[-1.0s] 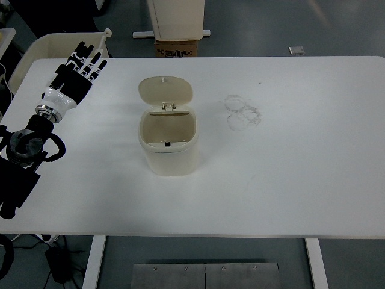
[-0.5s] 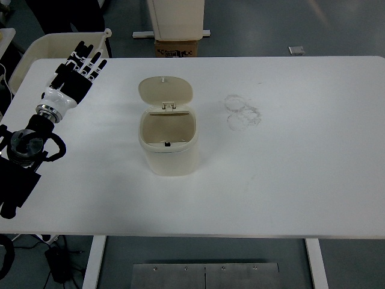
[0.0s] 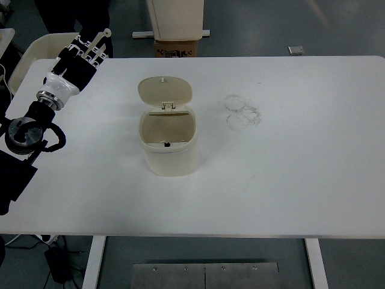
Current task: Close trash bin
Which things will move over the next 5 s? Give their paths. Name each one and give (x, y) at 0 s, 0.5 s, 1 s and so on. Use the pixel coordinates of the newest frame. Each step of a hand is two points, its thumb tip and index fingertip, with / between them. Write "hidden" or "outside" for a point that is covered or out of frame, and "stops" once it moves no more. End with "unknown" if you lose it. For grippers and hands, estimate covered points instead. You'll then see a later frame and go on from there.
cream trash bin lid: (165, 92) (165, 92) (165, 92) (166, 92) (166, 94) (166, 101) (167, 115) (167, 122) (167, 125) stops
black and white robot hand: (76, 50)/(86, 28) (92, 34)/(105, 6) (164, 37)/(165, 2) (176, 58)/(187, 15) (170, 92)/(191, 46) (165, 125)/(196, 77) (162, 151)/(196, 106) (160, 161)/(195, 117) (160, 167)/(193, 123) (160, 161)/(192, 117) (159, 97)/(187, 64)

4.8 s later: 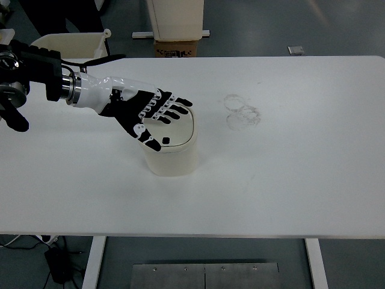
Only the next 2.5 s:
black and white robot hand: (160, 150)/(192, 105) (156, 15)/(178, 0) (102, 18)/(121, 0) (64, 27)/(80, 7) (78, 55)/(91, 34) (82, 66)/(94, 46)

